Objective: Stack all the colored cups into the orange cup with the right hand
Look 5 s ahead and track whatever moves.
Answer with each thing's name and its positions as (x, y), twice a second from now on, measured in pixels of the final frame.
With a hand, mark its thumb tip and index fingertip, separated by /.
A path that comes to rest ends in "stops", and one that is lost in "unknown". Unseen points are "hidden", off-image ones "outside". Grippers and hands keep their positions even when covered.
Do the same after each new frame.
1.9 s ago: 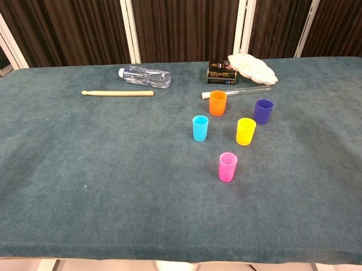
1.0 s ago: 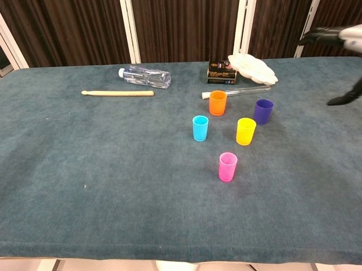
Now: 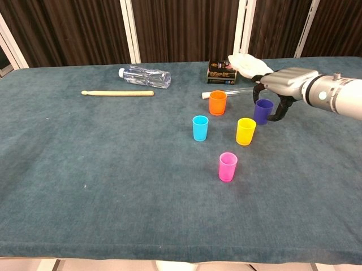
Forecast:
dark blue cup: (263, 112) (263, 104) (230, 73) (220, 86) (217, 100) stops
yellow cup: (245, 132) (245, 132) (245, 132) (245, 132) (245, 132) (245, 132) (245, 132) (244, 125) (227, 78) (219, 78) (218, 92)
silver robot hand with black fingers: (268, 118)/(256, 103) (264, 111)/(255, 98) (229, 80)/(223, 62) (220, 94)/(213, 77) (217, 97)/(203, 65) (254, 118)/(229, 88) (255, 133)/(235, 112) (248, 130)/(236, 116) (227, 84)/(221, 68) (218, 83)/(211, 70) (214, 88)/(205, 64)

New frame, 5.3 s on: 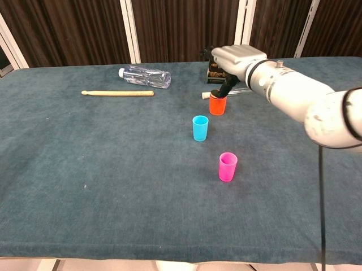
light blue cup: (200, 128) (200, 128) (200, 128) (201, 118) (208, 97) (216, 80) (219, 91) (218, 101) stops
silver robot hand with black fingers: (212, 92)/(201, 59) (209, 113)/(195, 86) (206, 132)/(194, 115) (202, 123)/(196, 109) (207, 102)/(202, 88) (214, 85)/(210, 72) (216, 92)/(212, 73) (210, 101)/(197, 64) (229, 148)/(204, 113) (237, 171)/(218, 149) (231, 168)/(219, 154)

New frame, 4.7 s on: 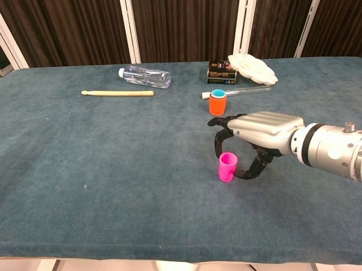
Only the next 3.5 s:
pink cup: (227, 167) (227, 159) (213, 77) (218, 80) (219, 89) (218, 100) stops
silver robot hand with black fingers: (234, 173)/(219, 157) (229, 165)/(219, 151) (213, 84)/(210, 66) (217, 86)/(214, 70) (219, 89)/(216, 72) (224, 92)/(217, 64) (248, 97)/(234, 49) outside

